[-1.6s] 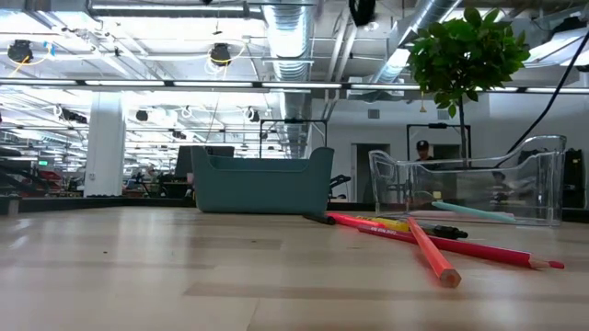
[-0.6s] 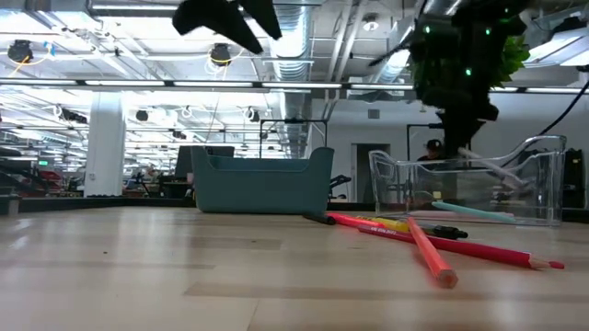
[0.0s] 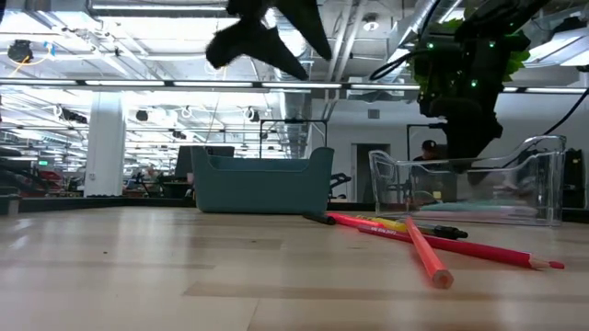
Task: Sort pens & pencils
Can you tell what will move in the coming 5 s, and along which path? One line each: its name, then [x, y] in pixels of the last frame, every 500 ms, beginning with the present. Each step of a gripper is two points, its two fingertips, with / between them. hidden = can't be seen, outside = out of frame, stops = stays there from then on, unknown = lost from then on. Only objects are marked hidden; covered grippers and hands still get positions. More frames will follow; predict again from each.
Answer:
orange colored pencil: [427, 252] [426, 252] [425, 253] [313, 246] [313, 246] [256, 238] [124, 222] [59, 213] [59, 213] [59, 213] [70, 213]
red colored pencil: [461, 247] [461, 247] [461, 247] [446, 237] stops
robot's left gripper: [310, 76]/[331, 58] [410, 154]/[450, 127] [436, 212]/[490, 198] [420, 218]/[476, 205] [427, 192]/[484, 174] [366, 194]/[419, 184] [341, 247]/[389, 249] [263, 84]/[286, 82] [146, 117]/[164, 122] [51, 173]/[72, 180] [39, 210]/[62, 213]
robot's right gripper: [455, 176]/[463, 178] [464, 137]/[473, 144] [462, 123]/[465, 130] [453, 120]/[456, 127] [450, 119]/[453, 126] [449, 118]/[451, 126] [447, 118]/[450, 125] [447, 117]/[449, 125] [447, 116]/[449, 125] [438, 114]/[443, 123] [439, 115]/[444, 124]

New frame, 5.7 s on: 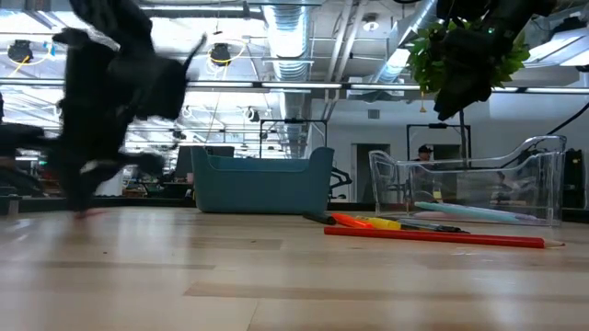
orange colored pencil: [89, 213] [208, 90] hidden [279, 7] [268, 57] [256, 118] [253, 148] [248, 165] hidden hidden hidden
robot's left gripper: [77, 218]/[78, 218] [206, 123]/[206, 122] outside outside [241, 75]/[241, 75] [239, 121]/[239, 121] [231, 151]/[231, 151] [236, 151]/[239, 152] [279, 91]/[290, 84] [300, 164]/[319, 158] [309, 203]/[329, 201]

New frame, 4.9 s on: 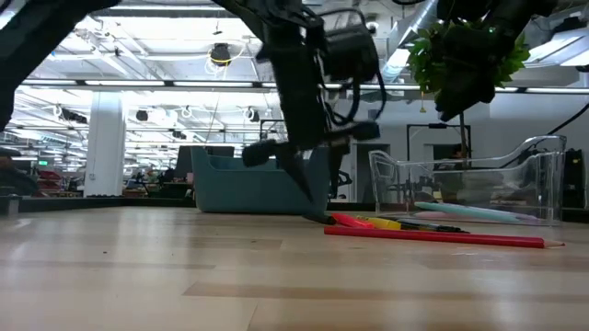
black marker: [318, 219] [318, 219] [323, 189] [327, 160] [332, 101] [366, 31] [411, 20] hidden hidden hidden hidden
robot's left gripper: [314, 200]/[334, 197] [297, 212]/[317, 211] [297, 224]/[301, 224] [313, 199]/[315, 199] [340, 98]/[343, 97] outside outside outside outside outside outside
robot's right gripper: [442, 115]/[447, 125] [442, 115]/[447, 125] [441, 114]/[445, 124] [436, 112]/[441, 122] [430, 100]/[432, 114] [398, 44]/[397, 70] outside outside outside outside outside

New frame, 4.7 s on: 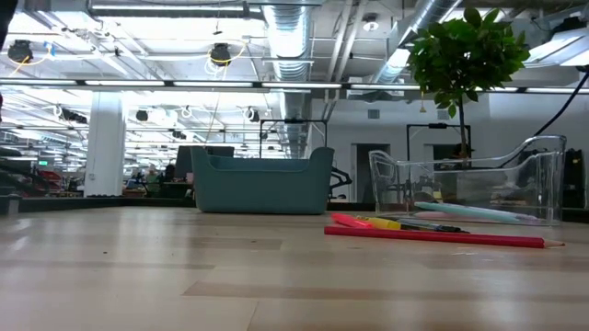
black marker: hidden hidden hidden hidden [426, 115] [437, 151] [449, 186] [456, 208] stops
robot's left gripper: outside outside outside outside outside [331, 22]/[355, 10] [336, 145]/[374, 140] [314, 85]/[352, 74] outside [180, 9]/outside [266, 121]/[294, 99]
robot's right gripper: outside outside outside outside [444, 141]/[444, 142] [456, 164]/[460, 167] [456, 135]/[462, 142] [458, 123]/[464, 131] stops

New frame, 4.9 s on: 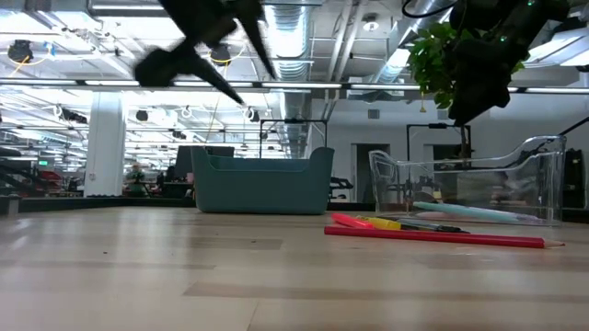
neon orange highlighter: [355, 222] [355, 222] [355, 222] [358, 222] [358, 222] [344, 222] [343, 195] [347, 180] [351, 196] [355, 211] [356, 214]
yellow mechanical pencil: [381, 222] [381, 222] [381, 222] [381, 222] [381, 222] [367, 222] stops
robot's left gripper: [242, 102]/[271, 80] [334, 179]/[363, 163] [335, 225]/[367, 218] [337, 204]/[359, 201] [333, 212]/[356, 209] [331, 231]/[350, 229] [336, 221]/[341, 220] [349, 108]/[351, 107] [343, 31]/[343, 31] [368, 123]/[386, 116] [355, 170]/[370, 172]
robot's right gripper: [455, 123]/[461, 131] [455, 123]/[461, 130] [455, 123]/[461, 130] [455, 123]/[460, 130] [455, 123]/[460, 130] [455, 123]/[459, 130] [455, 122]/[459, 130] [425, 82]/[426, 100] [402, 21]/[396, 46] [438, 62]/[432, 82] [458, 77]/[453, 96]

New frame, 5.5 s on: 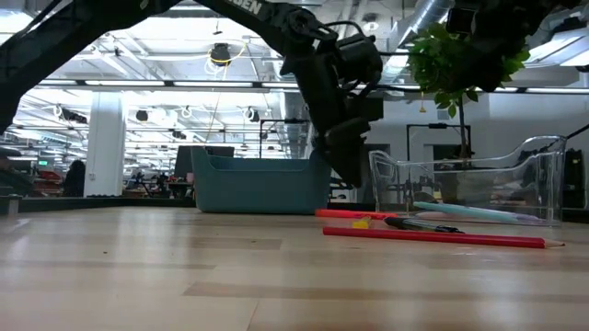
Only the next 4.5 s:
neon orange highlighter: [356, 214] [356, 214] [356, 214] [356, 214] [356, 214] [355, 214] [355, 214] [352, 216] [347, 220] [344, 222]
robot's left gripper: [356, 181]/[363, 183] [355, 203]/[357, 206] [364, 188]/[364, 188] [360, 86]/[360, 86] outside outside outside outside outside [336, 98]/[368, 77]
robot's right gripper: [461, 74]/[456, 94] [460, 75]/[456, 94] [456, 74]/[453, 90] [459, 92]/[456, 96] [384, 157]/[384, 157] [343, 196]/[343, 196] [347, 216]/[347, 216] [349, 220]/[349, 220] [410, 75]/[409, 75] outside

